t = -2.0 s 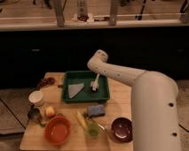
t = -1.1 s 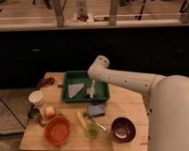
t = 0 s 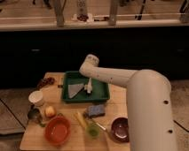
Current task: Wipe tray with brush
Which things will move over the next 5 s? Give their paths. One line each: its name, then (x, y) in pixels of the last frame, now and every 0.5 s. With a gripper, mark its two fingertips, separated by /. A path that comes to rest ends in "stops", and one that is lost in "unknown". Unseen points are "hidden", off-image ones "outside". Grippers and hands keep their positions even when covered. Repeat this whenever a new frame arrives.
white dish brush with black bristles: (89, 86) (91, 89) (97, 88) (94, 85) (87, 86) (94, 88) (96, 85) (93, 83) (92, 86) (96, 88) (97, 88)
robot's right gripper: (92, 76)/(90, 75) (94, 79)/(92, 78) (100, 77)/(98, 77) (97, 75)/(96, 75) (89, 77)/(88, 76) (97, 79)/(95, 79) (100, 76)/(98, 75) (97, 75)/(95, 74) (95, 77)/(94, 76) (100, 78)/(98, 78) (100, 78)/(98, 78)

